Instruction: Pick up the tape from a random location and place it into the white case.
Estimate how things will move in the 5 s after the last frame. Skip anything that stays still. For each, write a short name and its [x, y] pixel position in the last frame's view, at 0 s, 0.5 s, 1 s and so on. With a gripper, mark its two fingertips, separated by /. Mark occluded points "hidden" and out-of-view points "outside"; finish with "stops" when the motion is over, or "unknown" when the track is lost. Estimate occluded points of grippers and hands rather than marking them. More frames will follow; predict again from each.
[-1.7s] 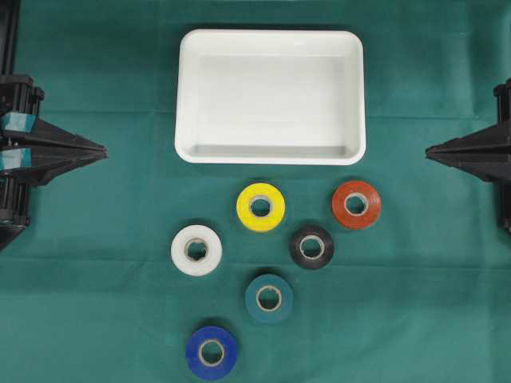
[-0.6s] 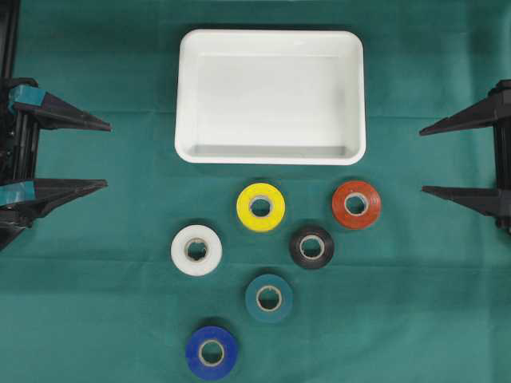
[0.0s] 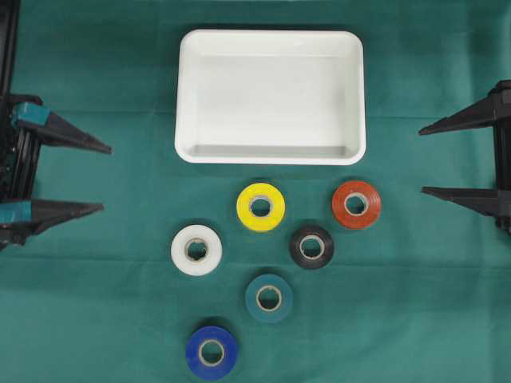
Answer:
robot's left gripper: [112, 144]/[99, 216] [115, 160]/[99, 232] [190, 172]/[175, 246] [304, 188]/[293, 265] [357, 201]/[348, 278] [360, 216]/[352, 289] [344, 222]/[340, 291] [342, 222]/[338, 291] [342, 222]/[338, 290] [338, 232]/[334, 296] [327, 245]/[324, 304]

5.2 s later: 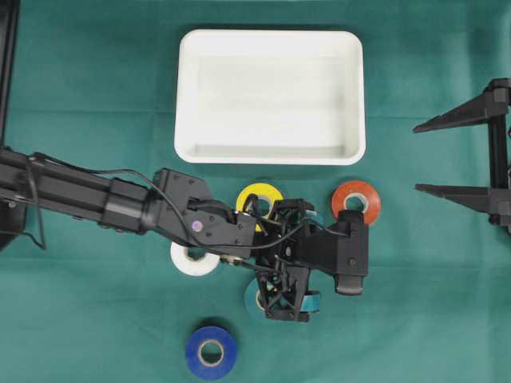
robot's left gripper: [326, 245]/[323, 302] [317, 241]/[315, 295] [318, 241]/[316, 294] [314, 253]/[314, 281] [311, 262]/[310, 272] [311, 262]/[311, 272] [314, 256]/[314, 267] [314, 247]/[314, 259] [310, 233]/[308, 247] [305, 231]/[303, 245] [305, 231]/[303, 245]

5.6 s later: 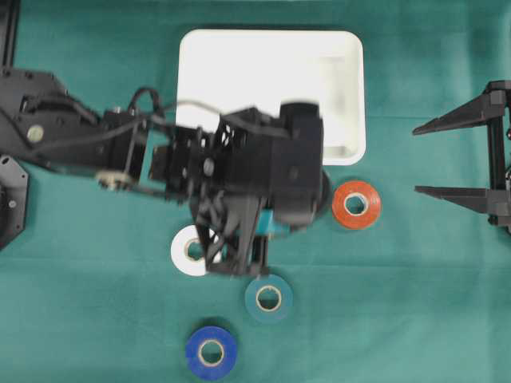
black tape roll: [306, 200] [301, 87] [287, 31] [286, 31] [285, 32] [285, 33] [280, 57] [271, 83] [263, 88] [263, 92] [263, 96]
robot's left gripper: [307, 203]/[307, 217] [305, 90]/[308, 103] [295, 41]/[298, 53] [294, 41]/[298, 53] [294, 43]/[297, 54] [293, 44]/[296, 55] [288, 65]/[291, 75] [280, 90]/[283, 99] [273, 97]/[277, 105] [272, 91]/[280, 112] [266, 81]/[283, 123]

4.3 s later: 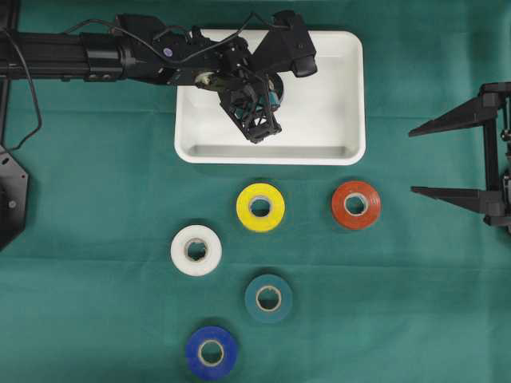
robot's left gripper: [273, 97]/[276, 105] [267, 80]/[284, 123] [265, 79]/[281, 123] [280, 58]/[296, 111] [296, 123]/[301, 180] [277, 139]/[278, 202] [195, 120]/[193, 188] [101, 116]/[96, 185] [88, 131]/[83, 195] stops
robot's right gripper: [418, 195]/[414, 128] [418, 195]/[414, 128] [418, 195]/[414, 128] [419, 195]/[415, 127] [419, 194]/[415, 127] [419, 194]/[415, 126] [421, 192]/[417, 124] [421, 192]/[417, 123] [417, 193]/[413, 125] [417, 193]/[413, 125] [389, 200]/[384, 133]

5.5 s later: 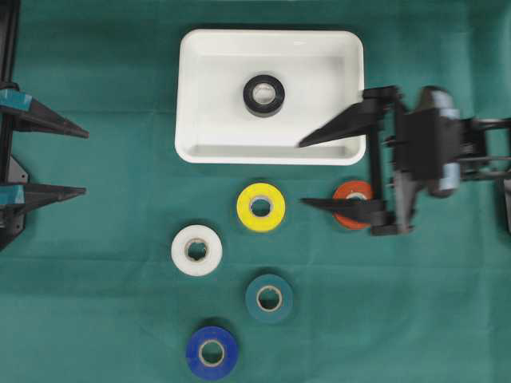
robot's left gripper: [89, 131]/[84, 195] [96, 133]/[91, 197] stops
robot's right gripper: [306, 208]/[301, 139] [214, 231]/[209, 163] [190, 237]/[185, 170] [198, 244]/[196, 184] [197, 247]/[195, 188] [197, 247]/[195, 188] [197, 247]/[195, 188] [197, 252]/[195, 196] [193, 256]/[192, 204] [192, 253]/[192, 203] [188, 253]/[188, 204]

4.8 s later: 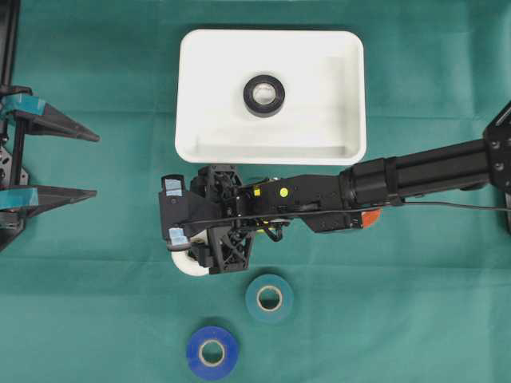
white tape roll: [196, 250] [196, 250] [196, 244] [196, 244] [194, 240] [190, 225] [187, 206] [187, 202] [188, 201] [203, 198] [254, 195]
robot's right gripper: [190, 254]/[190, 204] [189, 253]/[189, 205] [190, 239]/[190, 220] [192, 240]/[192, 221] [190, 233]/[190, 212] [184, 215]/[183, 191] [179, 191]/[179, 165] [180, 185]/[180, 159] [180, 185]/[180, 159] [189, 185]/[189, 159] [249, 182]/[249, 156]

